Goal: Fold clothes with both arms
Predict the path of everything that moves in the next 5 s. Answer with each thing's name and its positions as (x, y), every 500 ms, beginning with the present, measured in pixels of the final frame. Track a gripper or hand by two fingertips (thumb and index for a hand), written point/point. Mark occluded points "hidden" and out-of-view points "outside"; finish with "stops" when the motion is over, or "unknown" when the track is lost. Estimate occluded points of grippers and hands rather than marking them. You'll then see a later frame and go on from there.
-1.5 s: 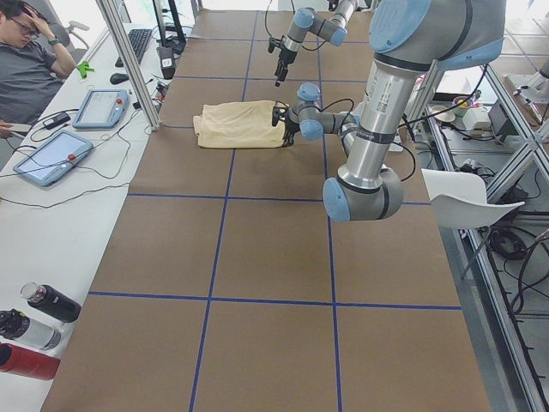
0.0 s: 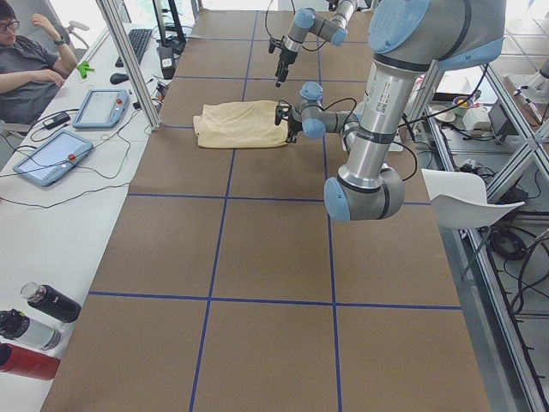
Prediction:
pale yellow garment: (241, 124) (241, 124) (241, 124) (241, 124) (241, 124) (241, 124) (241, 124) (241, 124) (243, 123) (252, 122) (271, 120)
hand on the left: (60, 77)/(63, 85) (62, 79)/(66, 85) (64, 80)/(70, 84) (66, 81)/(73, 84) (69, 80)/(75, 84) (71, 80)/(78, 83) (72, 80)/(78, 84) (70, 81)/(76, 84) (64, 85)/(70, 89) stops
robot's left gripper: (287, 142)/(287, 142) (287, 140)/(287, 140) (287, 139)/(287, 139) (287, 139)/(287, 139) (287, 139)/(287, 139) (287, 140)/(287, 139) (288, 140)/(288, 139) (288, 139)/(288, 139) (288, 137)/(288, 137) (295, 124)/(295, 123) (312, 112)/(312, 111)
robot's right gripper: (277, 88)/(277, 78) (281, 98)/(283, 89) (281, 111)/(283, 102) (280, 113)/(282, 106) (279, 115)/(282, 108) (281, 116)/(283, 110) (281, 117)/(283, 112) (282, 115)/(282, 115) (281, 112)/(281, 112) (289, 103)/(289, 103) (309, 95)/(309, 95)

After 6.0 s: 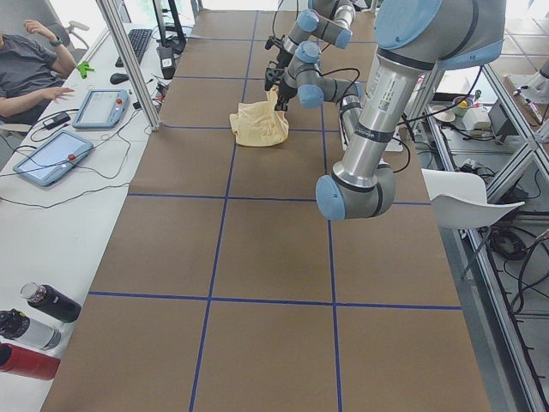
pale yellow garment: (261, 123) (258, 124) (254, 125) (252, 125) stops
robot's left gripper: (278, 110)/(278, 110) (256, 113)/(256, 113) (241, 124)/(241, 123) (239, 128)/(239, 127) (237, 128)/(241, 115) (231, 130)/(241, 116) (208, 170)/(224, 156) (196, 241)/(216, 220) (204, 305)/(224, 277) (217, 311)/(233, 281) (229, 311)/(241, 279)
robot's right gripper: (270, 88)/(271, 88) (253, 91)/(253, 91) (241, 95)/(242, 94) (234, 104)/(234, 103) (223, 94)/(227, 87) (227, 66)/(229, 56) (250, 26)/(248, 18) (276, 11)/(274, 3) (287, 11)/(286, 3) stops

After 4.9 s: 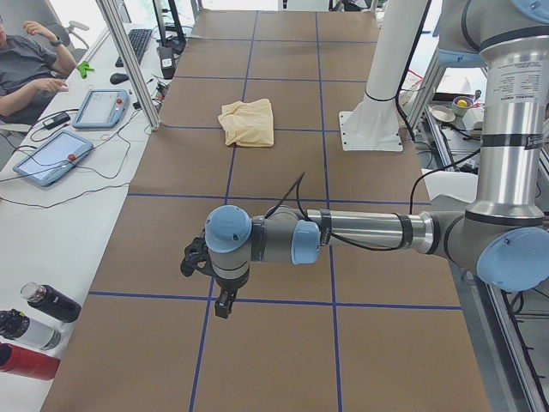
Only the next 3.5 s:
hand on the left: (64, 81)/(69, 88) (65, 76)/(73, 81) (65, 72)/(76, 75) (66, 70)/(80, 72) (68, 73)/(81, 76) (73, 76)/(85, 78) stops
robot's left gripper: (227, 310)/(240, 278) (229, 312)/(241, 280) (230, 313)/(243, 281) (235, 318)/(247, 285) (236, 319)/(247, 286) (231, 315)/(244, 284) stops

